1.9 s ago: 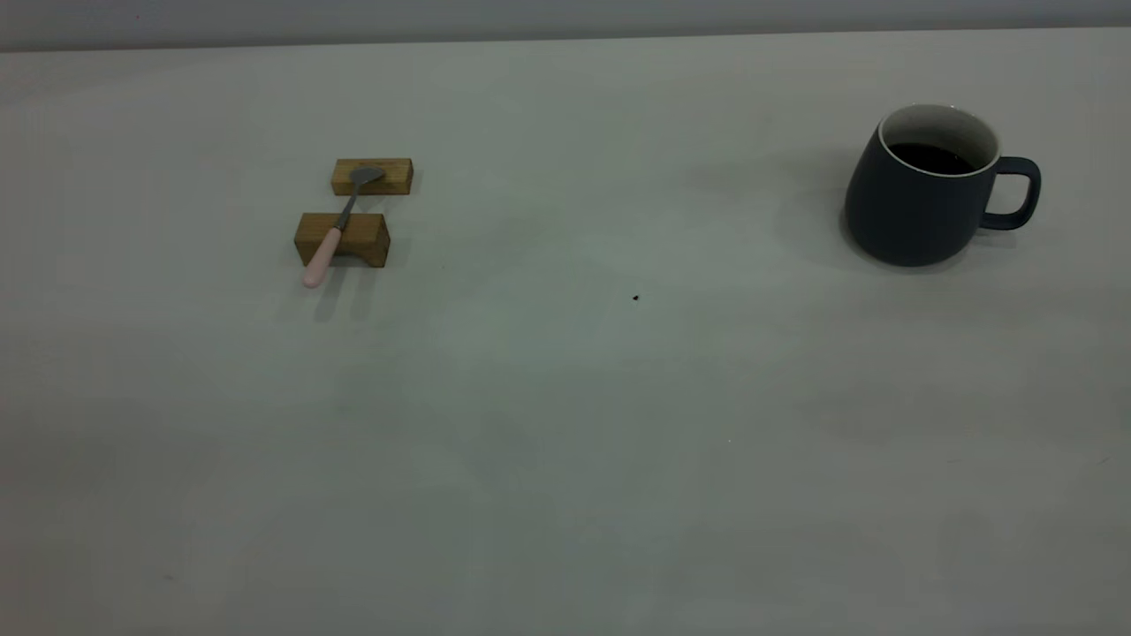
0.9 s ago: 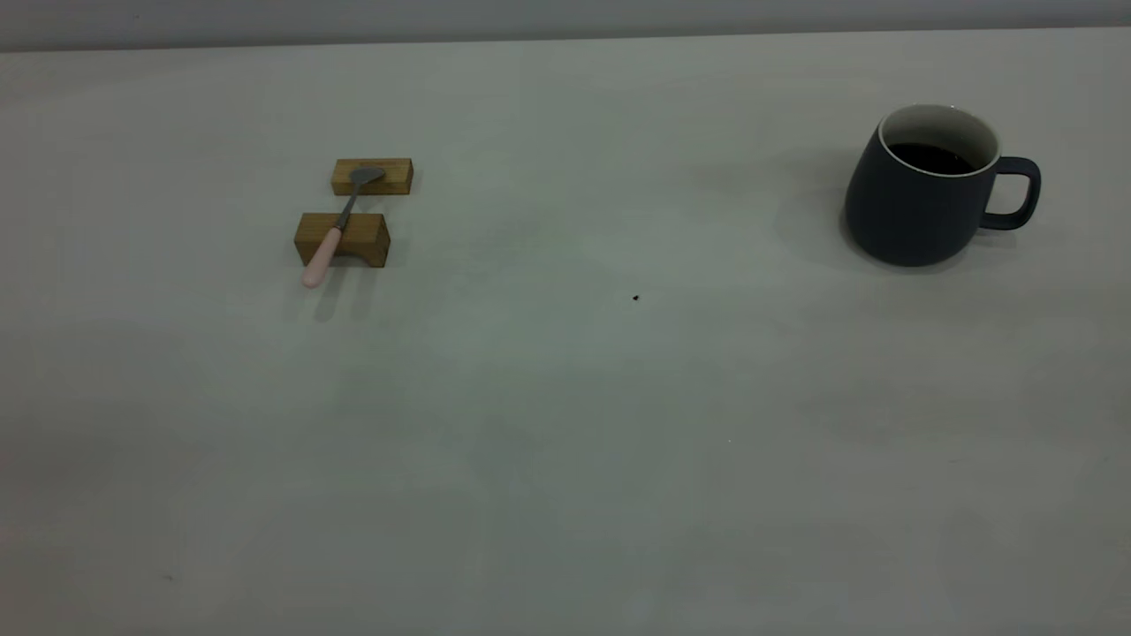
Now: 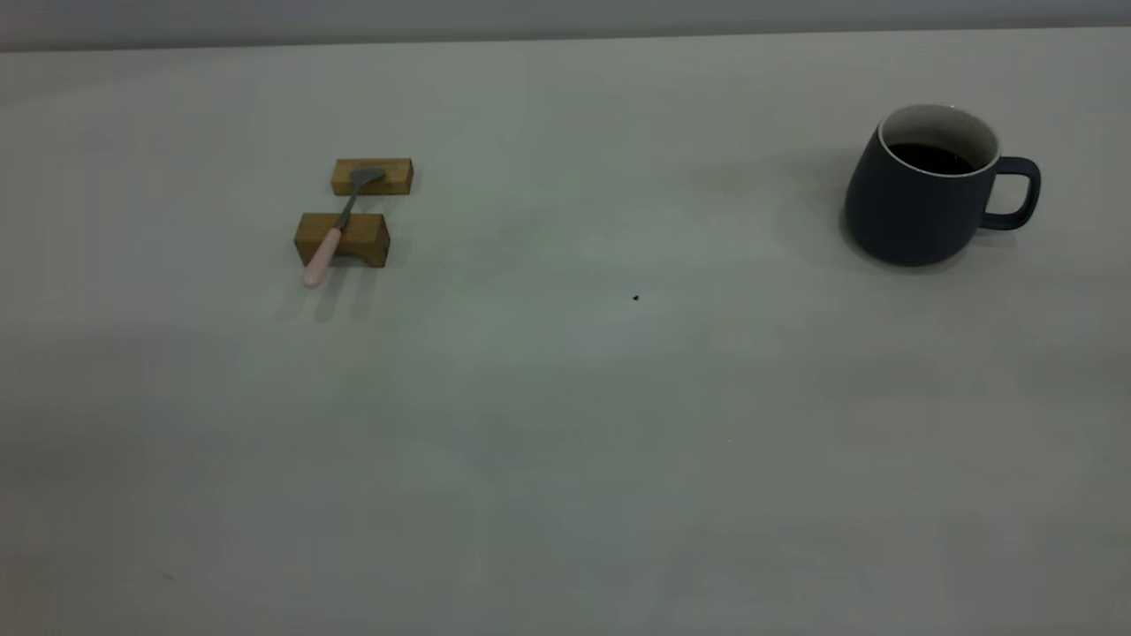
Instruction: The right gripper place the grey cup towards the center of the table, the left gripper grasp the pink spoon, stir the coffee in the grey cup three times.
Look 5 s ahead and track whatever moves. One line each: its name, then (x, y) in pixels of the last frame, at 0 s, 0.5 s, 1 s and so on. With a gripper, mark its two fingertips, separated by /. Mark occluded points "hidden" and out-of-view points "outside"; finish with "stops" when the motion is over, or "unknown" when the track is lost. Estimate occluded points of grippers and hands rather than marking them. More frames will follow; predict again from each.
dark grey cup of coffee: (933, 186) (933, 186) (933, 186) (933, 186) (928, 183) (922, 180) (915, 177) (840, 177) (744, 178) (657, 184) (614, 189)
robot's right gripper: outside outside (1129, 58)/outside (1009, 159)/(1035, 100) (1062, 184)/(1079, 124) (1037, 203)/(1056, 144) (997, 183)/(1017, 123) (907, 229)/(920, 168) (805, 237)/(811, 173) (707, 226)/(715, 158) (662, 227)/(670, 158)

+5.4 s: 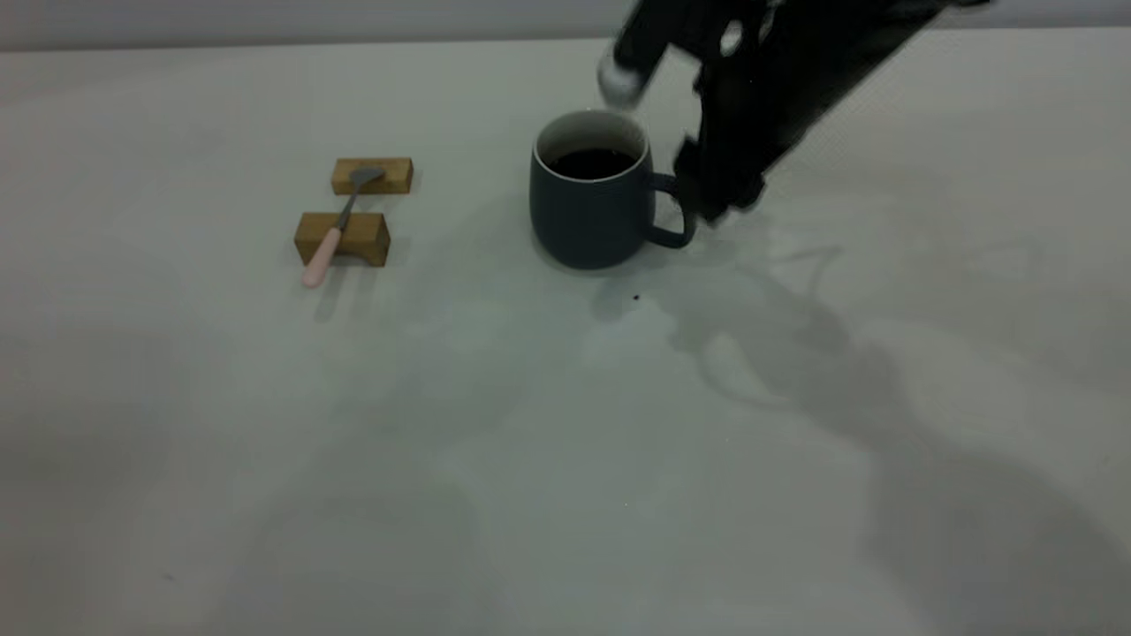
robot's left gripper: outside outside outside outside outside outside outside outside outside (203, 189)/(289, 184) (275, 222)/(352, 219)
robot's right gripper: (690, 202)/(718, 140) (724, 148)/(799, 131) outside outside outside outside stops

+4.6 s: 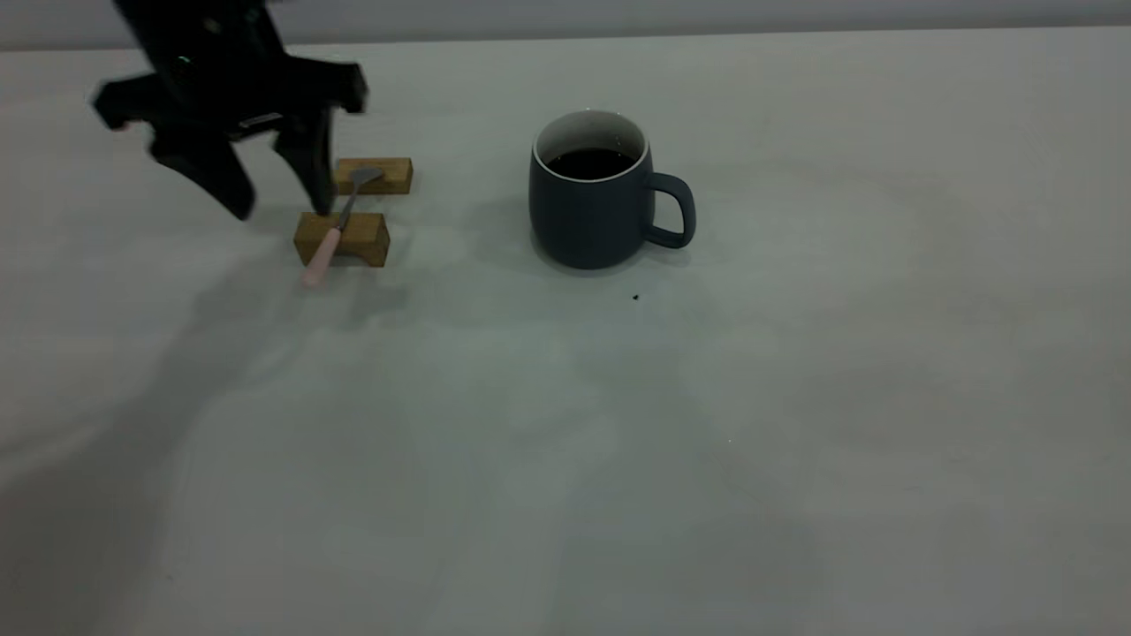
pink-handled spoon: (339, 228) (339, 228) (338, 230) (337, 189) (445, 42) hidden (588, 11) (606, 47) (627, 90) (639, 100) (649, 104)
robot's left gripper: (247, 205)/(328, 201) (280, 241)/(356, 239) (299, 282)/(366, 280) (323, 266)/(339, 264) (439, 31)/(455, 20) outside outside outside (687, 56)/(681, 50) (642, 52)/(635, 46) (700, 65)/(695, 58)

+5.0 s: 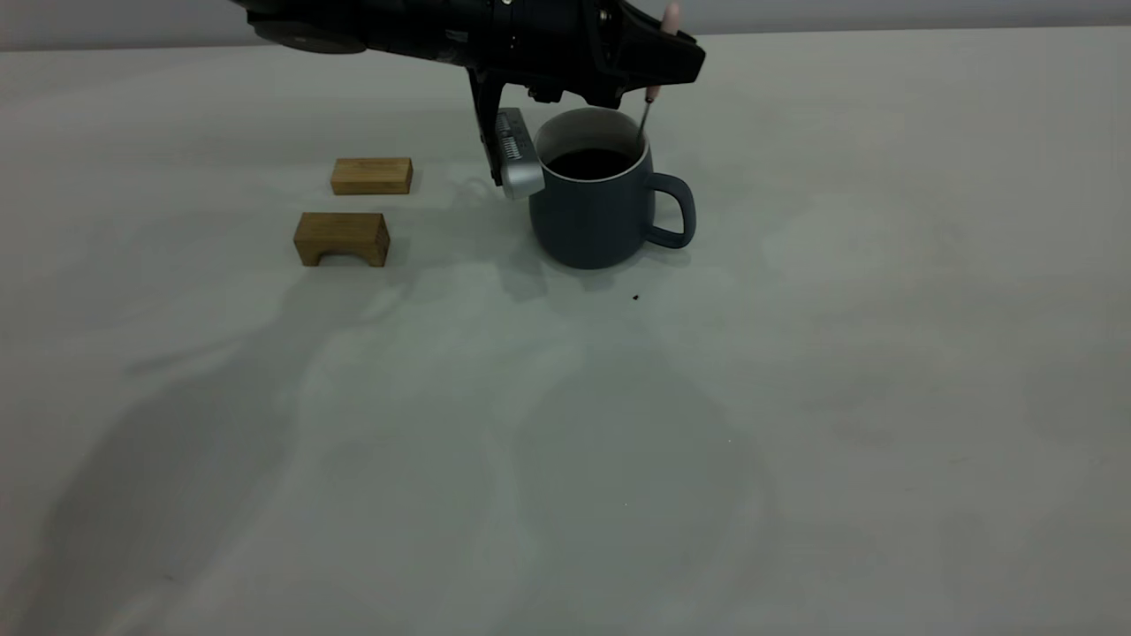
pink-handled spoon: (649, 104) (589, 104) (647, 102) (601, 100) (622, 95) (617, 143) (580, 145) (626, 138) (629, 151) stops
robot's left gripper: (700, 65)/(695, 58) (638, 69)/(634, 61) (703, 66)/(697, 58) (658, 82)/(656, 72) (679, 60)/(674, 52) (679, 129)/(679, 118) (631, 125)/(630, 114) (616, 186)/(639, 128) (336, 137)/(406, 103) outside outside

